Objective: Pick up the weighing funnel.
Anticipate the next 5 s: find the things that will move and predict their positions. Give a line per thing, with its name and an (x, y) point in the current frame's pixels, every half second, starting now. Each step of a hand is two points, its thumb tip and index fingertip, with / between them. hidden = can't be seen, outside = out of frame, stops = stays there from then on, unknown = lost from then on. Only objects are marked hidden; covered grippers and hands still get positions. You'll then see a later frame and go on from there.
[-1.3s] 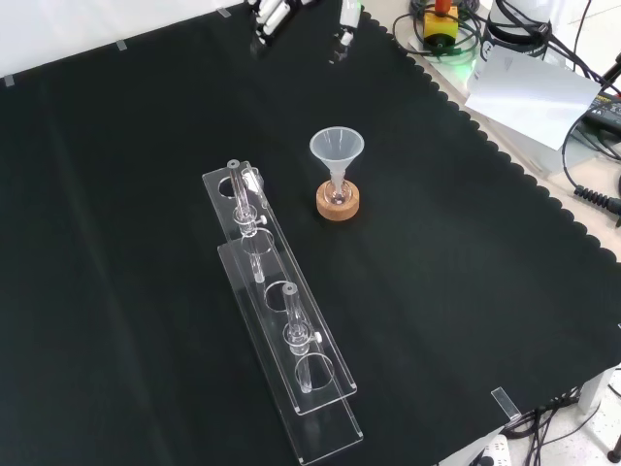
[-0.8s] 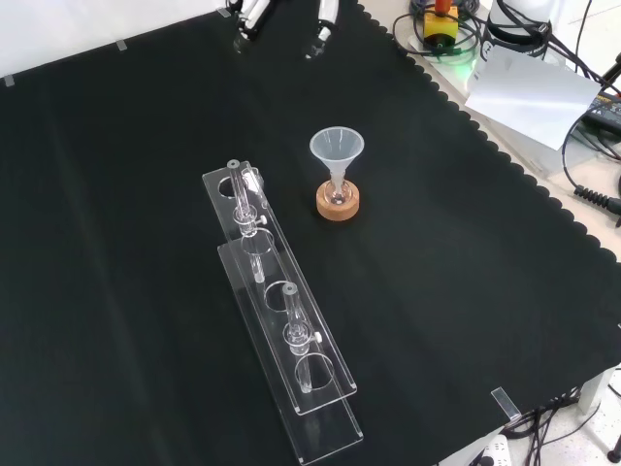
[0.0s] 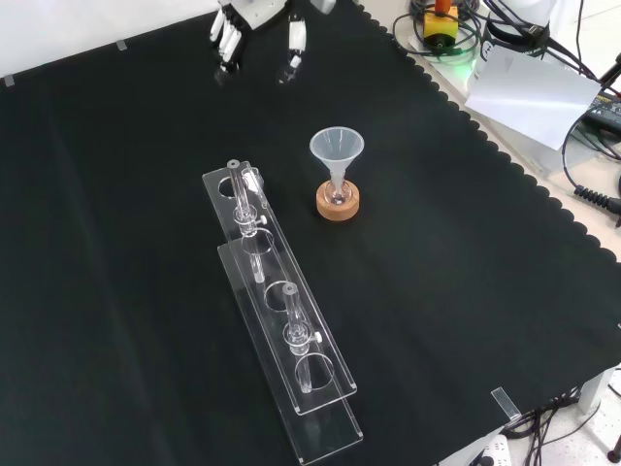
white and black robot hand: (283, 81)/(220, 80) (282, 104)/(223, 105) (281, 128)/(226, 131) (280, 150)/(229, 155) (281, 160)/(231, 164) (279, 165)/(232, 168) (279, 171)/(233, 172) (280, 176)/(235, 176) stops

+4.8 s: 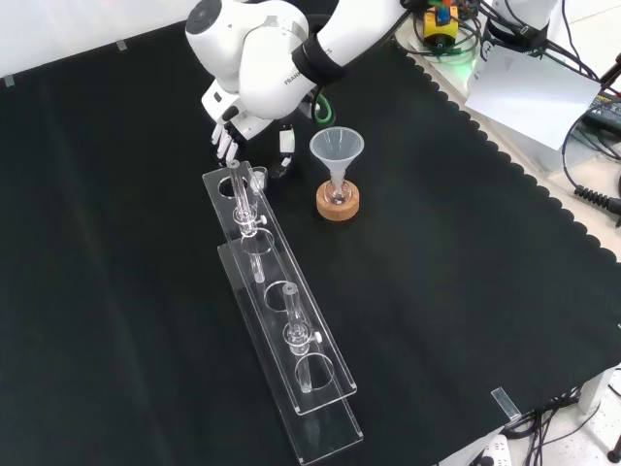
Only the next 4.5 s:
small glass weighing funnel with white powder: (257, 184) (257, 184) (257, 184) (262, 183) (258, 175) (248, 149) (252, 134) (255, 119) stops
white and black robot hand: (275, 175)/(236, 173) (278, 181)/(240, 178) (277, 183)/(240, 180) (278, 183)/(243, 180) (275, 174)/(239, 171) (268, 147)/(230, 146) (272, 132)/(233, 132) (277, 116)/(236, 117) stops

